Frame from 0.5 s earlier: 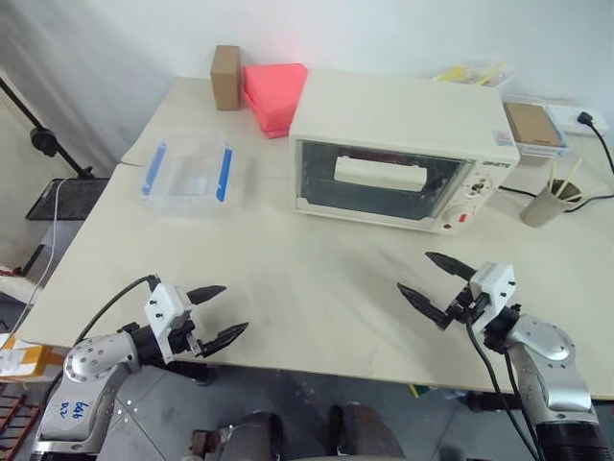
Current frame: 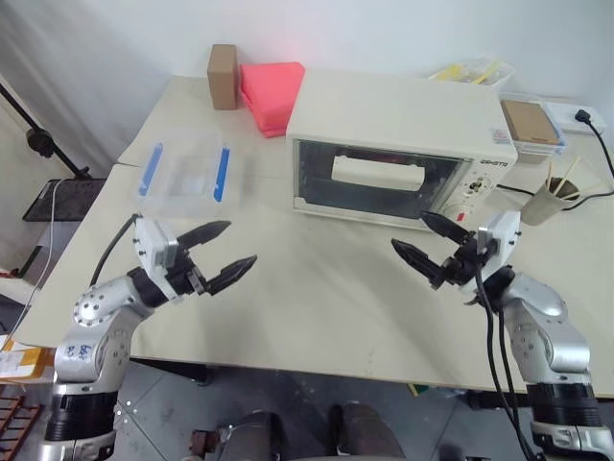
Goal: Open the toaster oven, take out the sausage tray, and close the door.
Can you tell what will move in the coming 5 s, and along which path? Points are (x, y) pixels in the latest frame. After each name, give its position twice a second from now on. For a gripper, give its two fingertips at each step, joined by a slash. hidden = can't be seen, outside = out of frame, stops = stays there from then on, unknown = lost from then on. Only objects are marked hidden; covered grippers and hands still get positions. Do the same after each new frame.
glass toaster oven door: (375, 182) (372, 196) (368, 209) (370, 214) (358, 249) (355, 255) stops
metal baking tray: hidden hidden (372, 169) (372, 169) (372, 169) (374, 169) (375, 170) (375, 171) (377, 176) (375, 180) (374, 181)
red sausage: hidden hidden (340, 158) (340, 158) (340, 158) (342, 158) (345, 159) (345, 161) (347, 170) (350, 177) (349, 179)
red sausage: hidden hidden (378, 155) (378, 155) (378, 155) (380, 155) (383, 155) (383, 158) (385, 168) (384, 181) (384, 186)
red sausage: hidden hidden (380, 164) (380, 164) (380, 164) (382, 165) (384, 165) (384, 169) (388, 181) (389, 194) (387, 197)
left gripper: (231, 222)/(258, 255) (236, 200)/(256, 221) (241, 178)/(254, 186) (313, 169)/(316, 175) (310, 229)/(310, 232) (291, 231)/(303, 248) (262, 213)/(289, 241) (265, 194)/(293, 221) (282, 176)/(309, 202) (294, 168)/(317, 195) (306, 159)/(329, 189)
right gripper: (419, 212)/(390, 239) (406, 218)/(379, 257) (393, 225)/(367, 275) (395, 235)/(368, 285) (480, 263)/(439, 296) (438, 211)/(397, 249) (387, 178)/(361, 204) (376, 177)/(373, 184) (373, 188)/(371, 194) (369, 196)/(368, 202) (371, 199)/(370, 205)

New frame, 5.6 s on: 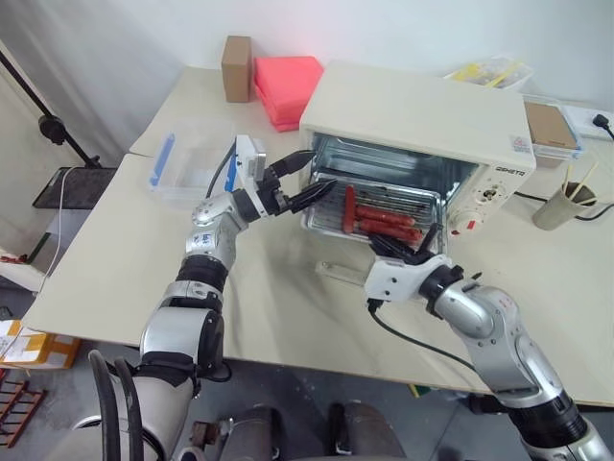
glass toaster oven door: (359, 254) (364, 253) (364, 253) (364, 253) (364, 253) (361, 254) (359, 257) (365, 245) (388, 208) (407, 190) (418, 192)
metal baking tray: (373, 212) (392, 248) (363, 222) (350, 225) (343, 228) (302, 234) (248, 232) (213, 226) (232, 235) (289, 256) (351, 279)
red sausage: (349, 209) (364, 244) (335, 220) (325, 226) (317, 232) (277, 241) (224, 247) (183, 251) (196, 255) (250, 259) (312, 263)
red sausage: (385, 216) (401, 249) (373, 222) (362, 225) (354, 228) (316, 235) (245, 224) (189, 217) (208, 228) (272, 245) (339, 263)
red sausage: (390, 230) (410, 263) (383, 236) (372, 239) (363, 240) (321, 246) (261, 233) (209, 216) (228, 226) (291, 251) (354, 278)
left gripper: (317, 152)/(338, 181) (286, 165)/(299, 181) (301, 218)/(291, 230) (308, 225)/(301, 233) (301, 235)/(297, 240) (262, 247)/(259, 252) (221, 255)/(221, 261) (197, 256)/(200, 262) (212, 263)/(215, 269) (261, 270)/(262, 276) (316, 274)/(314, 279)
right gripper: (368, 233)/(369, 242) (389, 271)/(391, 279) (362, 246)/(365, 255) (351, 249)/(355, 258) (351, 251)/(352, 265) (419, 249)/(407, 269) (440, 276)/(432, 286) (428, 274)/(426, 278) (440, 260)/(434, 273) (466, 281)/(451, 308) (496, 315)/(472, 357)

